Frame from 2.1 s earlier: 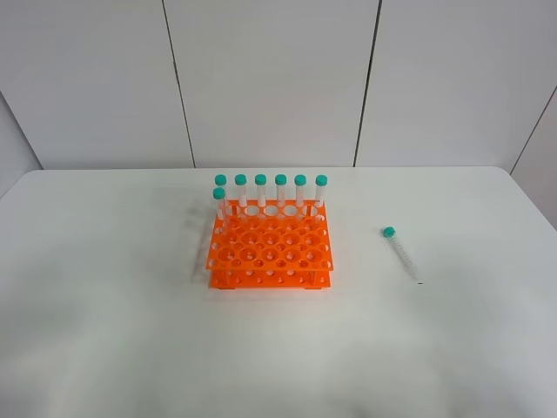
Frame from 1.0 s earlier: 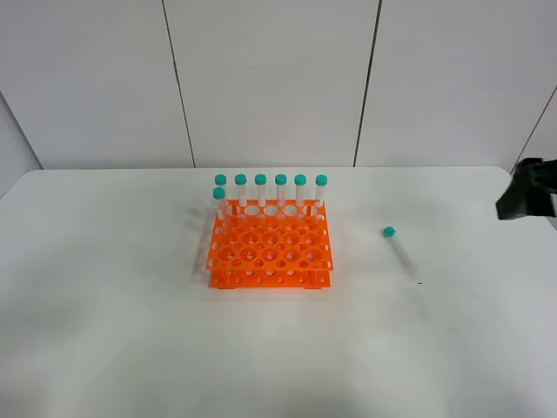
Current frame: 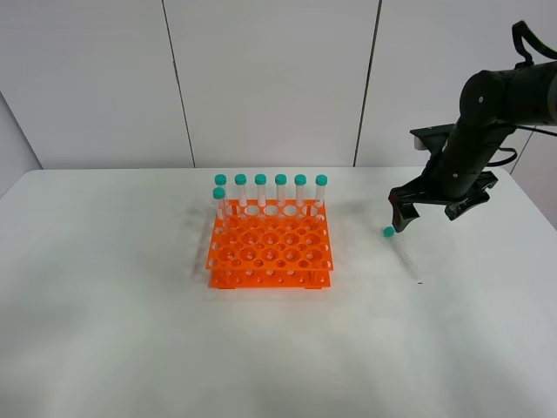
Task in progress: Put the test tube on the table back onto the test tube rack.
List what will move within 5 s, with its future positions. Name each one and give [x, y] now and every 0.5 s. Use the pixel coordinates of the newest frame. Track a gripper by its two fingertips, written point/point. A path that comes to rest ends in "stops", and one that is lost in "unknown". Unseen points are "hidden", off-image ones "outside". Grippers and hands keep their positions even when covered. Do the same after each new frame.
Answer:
clear test tube with green cap: [401, 253] [401, 253] [401, 253] [402, 252] [408, 233] [430, 193] [453, 191] [371, 206] [335, 220] [317, 213] [311, 209]
right gripper: [398, 232]/[452, 219] [387, 253]/[438, 243] [386, 261]/[436, 252] [393, 266]/[427, 260] [410, 250]/[422, 246] [430, 215]/[445, 211] [451, 215]/[469, 210] [373, 229]/[388, 221] [335, 246]/[348, 235] [317, 239]/[331, 228] [310, 236]/[324, 225]

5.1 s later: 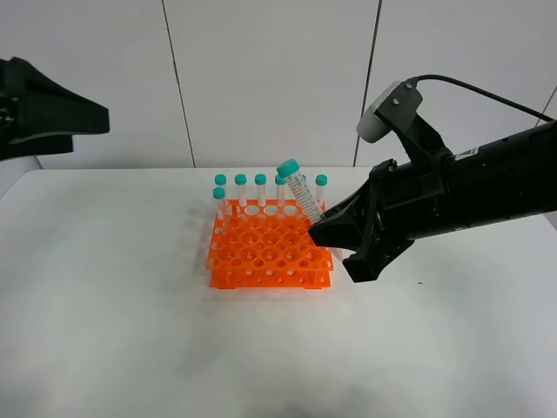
clear test tube with green cap: [311, 208] [310, 210] [308, 214] [307, 216] stops
left gripper: [108, 121]/[72, 144] [210, 125]/[179, 149] [292, 161]/[255, 180] [312, 166]/[276, 184] [312, 166]/[279, 182] [310, 167]/[282, 180] [304, 170]/[287, 178] stops
right gripper: [310, 235]/[324, 225] [308, 237]/[323, 227] [306, 241]/[321, 231] [306, 243]/[321, 232] [304, 244]/[319, 232] [303, 244]/[318, 232] [302, 243]/[318, 232] [298, 241]/[318, 229] [277, 236]/[319, 219] [338, 195]/[385, 183] [437, 183]/[503, 173]

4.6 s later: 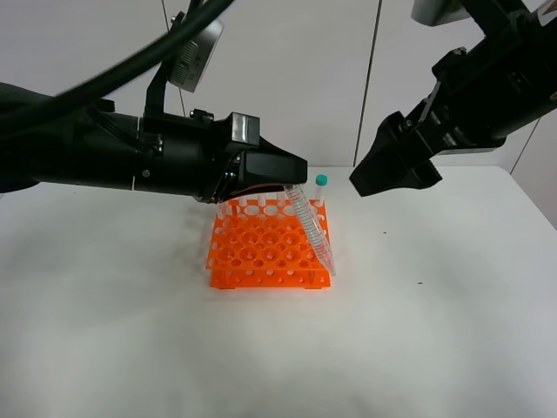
clear test tube with green cap: [306, 219] [306, 219] [306, 219] [306, 219] [306, 219] [306, 219] [295, 208] [266, 180] [238, 152] [229, 149] [235, 161]
left gripper: [305, 172]/[289, 179] [305, 172]/[289, 179] [305, 172]/[289, 179] [305, 172]/[289, 179] [305, 172]/[289, 179] [305, 172]/[289, 179] [295, 162]/[279, 169] [269, 139]/[252, 145] [243, 116]/[226, 122] [239, 116]/[223, 121] [251, 133]/[235, 135]
right gripper: [353, 185]/[400, 174] [456, 186]/[524, 175] [488, 255]/[545, 249] [518, 319]/[555, 317] [534, 352]/[555, 352] outside outside outside outside outside outside

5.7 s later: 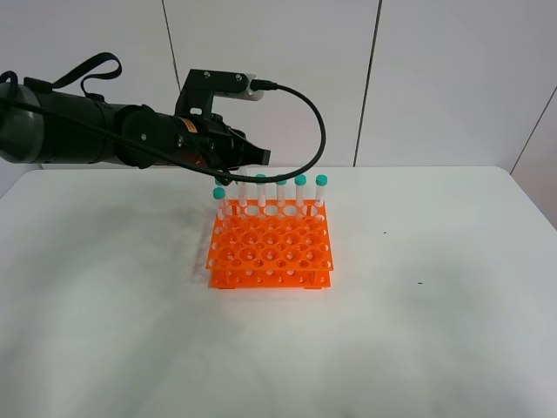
clear test tube with green cap: [242, 179] [242, 195] [242, 205] [241, 212] [240, 216] stops
left gripper: [267, 158]/[252, 156] [269, 175]/[255, 172] [269, 186]/[255, 183] [268, 195]/[254, 191] [267, 200]/[253, 195] [264, 195]/[251, 190] [265, 196]/[251, 192] [265, 197]/[251, 192] [265, 201]/[248, 191] [262, 193]/[242, 176] [256, 164]/[235, 146]

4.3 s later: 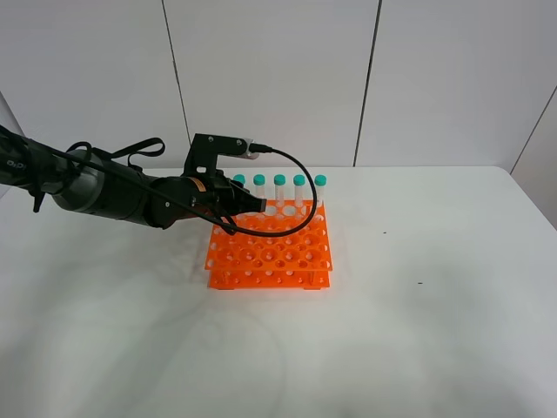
left gripper: [265, 206]/[245, 189] [258, 177]/[238, 159] [252, 148]/[231, 129] [231, 185]/[196, 170] [191, 243]/[142, 233] [128, 251]/[77, 245] [64, 256]/[4, 259] outside outside outside outside

